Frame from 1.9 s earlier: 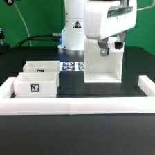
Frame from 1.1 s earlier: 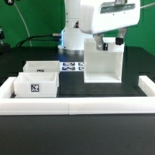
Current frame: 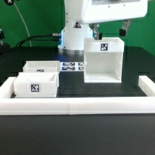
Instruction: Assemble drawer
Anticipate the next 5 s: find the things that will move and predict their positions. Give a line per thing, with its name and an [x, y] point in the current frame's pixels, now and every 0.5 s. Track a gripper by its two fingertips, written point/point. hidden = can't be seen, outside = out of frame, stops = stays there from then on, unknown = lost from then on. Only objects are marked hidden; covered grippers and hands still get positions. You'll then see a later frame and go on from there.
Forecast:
white drawer housing: [104, 60] [104, 60] [104, 60] [104, 60] [104, 60] [104, 60] [105, 60] [108, 66] [114, 71] [114, 72] [115, 73]
gripper: [101, 39]/[121, 36] [107, 40]/[129, 37] [107, 40]/[129, 37] [104, 43]/[126, 42] [115, 46]/[128, 45] [121, 46]/[122, 46] [121, 46]/[122, 46] [125, 50]/[127, 50] [134, 56]/[135, 55] [137, 58]/[139, 58] [138, 58]/[140, 58]

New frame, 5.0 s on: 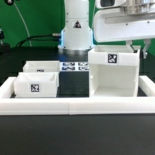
white drawer housing: [115, 73] [116, 72] [120, 70] [125, 70] [129, 69] [129, 69] [131, 73] [134, 76] stops
gripper: [138, 58]/[140, 58] [137, 58]/[139, 58] [136, 59]/[138, 59] [140, 59]/[141, 59] [138, 59]/[139, 60] [138, 60]/[139, 60] [140, 63]/[141, 63] [143, 66]/[144, 66] [142, 65]/[146, 67] [139, 63]/[152, 68] [133, 52]/[152, 56]

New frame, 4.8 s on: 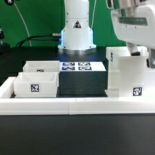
gripper: [137, 59]/[152, 65] [126, 45]/[146, 47] [118, 48]/[147, 46] [96, 49]/[127, 44] [97, 49]/[128, 44] [65, 54]/[93, 51] [49, 63]/[75, 62] [49, 64]/[75, 63] [44, 72]/[69, 71] [42, 79]/[66, 79] [44, 81]/[68, 80]

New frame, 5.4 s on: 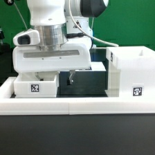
white drawer with knob: [36, 85] [36, 85] [32, 84] [37, 83] [42, 81] [48, 80] [53, 81] [57, 83] [61, 85] [63, 86] [65, 86]
gripper: [42, 86]/[66, 85] [41, 86]/[61, 86] [50, 86]/[53, 86] [51, 86]/[52, 86] [63, 78]/[64, 78] [63, 78]/[65, 77] [64, 79]/[66, 78] [62, 79]/[63, 78] [63, 80]/[63, 80] [61, 81]/[62, 80] [64, 82]/[64, 82]

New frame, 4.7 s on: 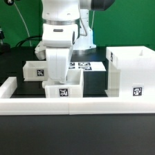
white drawer with knob: [64, 86] [65, 86] [73, 87] [81, 87] [88, 89] [90, 90] [97, 91] [99, 91] [102, 91] stops
gripper: [64, 81]/[64, 80] [64, 83]/[64, 82] [67, 84]/[67, 84] [75, 85]/[75, 84] [81, 87]/[81, 86] [82, 87]/[82, 86] [89, 88]/[88, 88] [89, 88]/[89, 88] [93, 88]/[93, 88] [95, 88]/[94, 88] [94, 89]/[94, 87]

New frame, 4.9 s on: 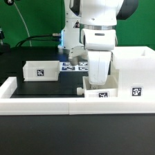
white drawer with knob: [103, 91] [103, 91] [103, 91] [103, 91] [103, 91] [103, 91] [105, 91] [105, 91] [106, 90] [107, 90] [107, 90]
gripper: [94, 88]/[94, 88] [96, 83]/[95, 76] [76, 75]/[76, 68] [57, 82]/[59, 73] [64, 93]/[64, 83] [74, 95]/[75, 84] [77, 95]/[80, 84] [76, 95]/[81, 84] [77, 95]/[78, 84] [78, 95]/[79, 84] [79, 95]/[79, 85]

